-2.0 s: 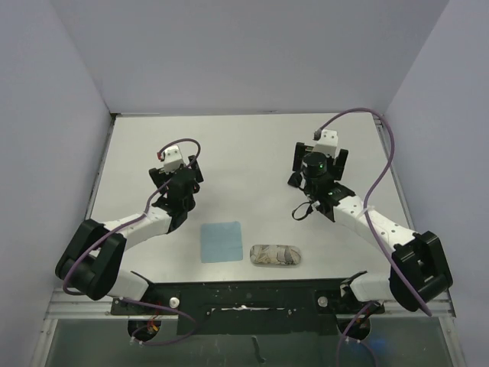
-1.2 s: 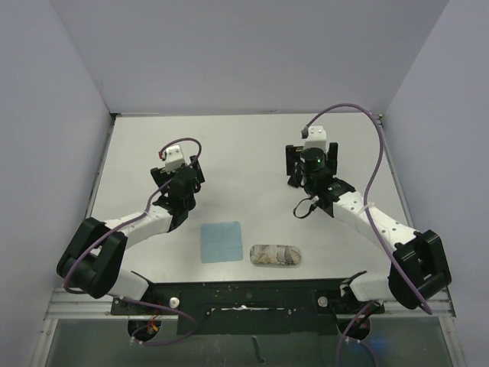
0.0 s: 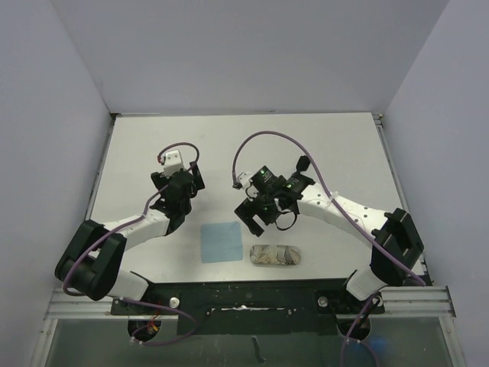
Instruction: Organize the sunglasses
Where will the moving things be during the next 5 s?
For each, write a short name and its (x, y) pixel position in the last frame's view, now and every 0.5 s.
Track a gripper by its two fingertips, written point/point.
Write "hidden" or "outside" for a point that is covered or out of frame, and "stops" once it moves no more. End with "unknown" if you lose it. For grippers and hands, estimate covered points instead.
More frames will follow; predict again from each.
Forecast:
patterned glasses case: (275, 255) (275, 255) (275, 255) (275, 255) (276, 255) (275, 256) (274, 258) (274, 257) (274, 256) (271, 231) (266, 209)
robot's right gripper: (253, 232)/(270, 212) (248, 249)/(266, 229) (256, 257)/(275, 238) (260, 261)/(280, 242) (262, 264)/(281, 244) (264, 264)/(283, 244) (264, 263)/(282, 244) (264, 261)/(278, 245) (264, 259)/(277, 246) (263, 234)/(277, 224) (255, 200)/(268, 191)

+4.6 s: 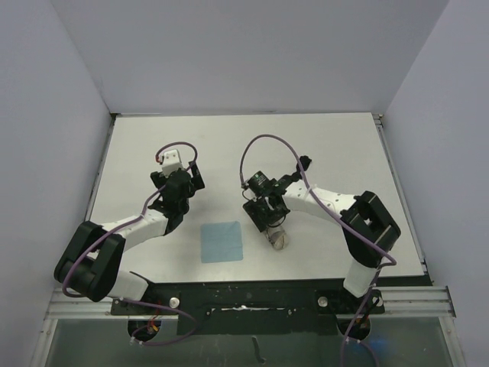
patterned glasses case: (270, 228) (265, 207) (261, 190) stops
robot's right gripper: (262, 230)/(276, 220) (255, 198)/(268, 190) (253, 193)/(266, 185) (251, 193)/(266, 185) (251, 197)/(267, 187) stops

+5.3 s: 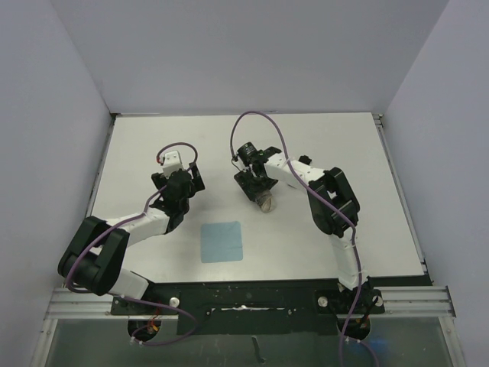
patterned glasses case: (261, 191) (258, 191) (254, 181) (250, 170) (247, 162) (246, 164) (245, 166) (245, 166) (243, 161) (239, 151) (241, 147)
robot's left gripper: (171, 182)/(195, 175) (171, 182)/(195, 175) (174, 181)/(198, 174) (183, 167)/(206, 161) (197, 161)/(217, 160) (211, 153)/(229, 155) (215, 149)/(229, 148) (213, 157)/(221, 160) (222, 167)/(225, 171) (215, 154)/(218, 161) (215, 143)/(218, 152)
robot's right gripper: (253, 199)/(266, 190) (250, 198)/(263, 189) (244, 174)/(258, 164) (242, 174)/(253, 163) (241, 170)/(249, 158) (239, 171)/(246, 159) (239, 174)/(246, 162) (239, 174)/(246, 162) (237, 174)/(240, 161) (237, 159)/(236, 148) (240, 155)/(234, 146)

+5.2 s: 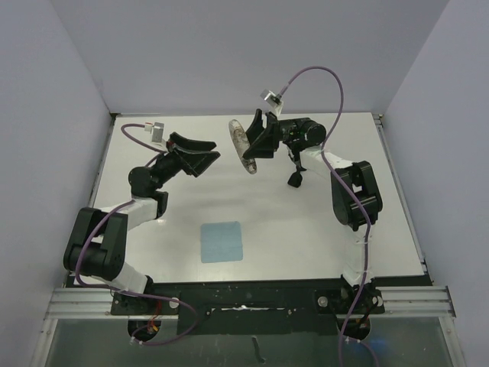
patterned glasses case: (243, 147) (241, 148) (239, 148) (232, 148) (232, 151) (231, 152) (231, 152) (231, 152) (233, 150) (235, 149) (237, 149)
robot's left gripper: (215, 144)/(219, 152) (219, 146)/(223, 155) (223, 145)/(228, 154) (227, 144)/(231, 152) (227, 146)/(232, 152) (227, 145)/(231, 150) (228, 145)/(231, 150) (228, 145)/(231, 150) (228, 143)/(230, 150) stops
robot's right gripper: (242, 156)/(236, 146) (240, 157)/(235, 148) (238, 157)/(234, 149) (230, 156)/(228, 146) (229, 159)/(228, 150) (228, 161)/(228, 151) (228, 161)/(227, 151) (228, 160)/(227, 150) (231, 158)/(228, 148) (235, 155)/(230, 146) (237, 155)/(232, 146)

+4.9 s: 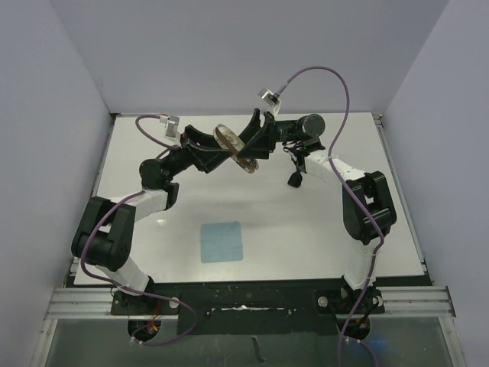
patterned glasses case: (236, 148) (238, 149) (239, 150) (240, 150) (241, 150) (244, 148) (249, 145) (253, 149) (250, 166) (245, 180) (243, 182)
robot's left gripper: (230, 141)/(232, 150) (231, 142)/(233, 151) (233, 143)/(234, 152) (233, 144)/(235, 153) (233, 146)/(235, 156) (229, 164)/(230, 164) (224, 161)/(226, 162) (208, 153)/(213, 153) (200, 146)/(206, 146) stops
robot's right gripper: (237, 155)/(231, 146) (239, 155)/(233, 146) (241, 155)/(235, 146) (242, 155)/(236, 147) (243, 155)/(237, 147) (252, 153)/(242, 136) (251, 149)/(244, 134) (255, 146)/(253, 139) (247, 162)/(249, 160) (240, 174)/(243, 171) (237, 177)/(241, 174)

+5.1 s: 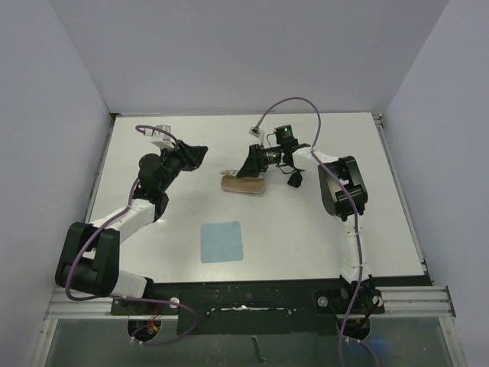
patterned glasses case: (243, 182) (244, 182) (243, 183) (246, 176) (248, 173) stops
robot's left gripper: (200, 147)/(206, 147) (201, 147)/(206, 147) (201, 147)/(206, 147) (201, 149)/(207, 149) (201, 151)/(207, 151) (206, 160)/(210, 160) (208, 162)/(212, 162) stops
robot's right gripper: (237, 176)/(241, 174) (237, 177)/(241, 175) (237, 177)/(242, 174) (245, 167)/(253, 164) (251, 156)/(259, 153) (257, 168)/(259, 168) (263, 182)/(264, 182) (270, 179)/(271, 178) (269, 183)/(270, 182) (268, 175)/(269, 174) (267, 167)/(268, 167)

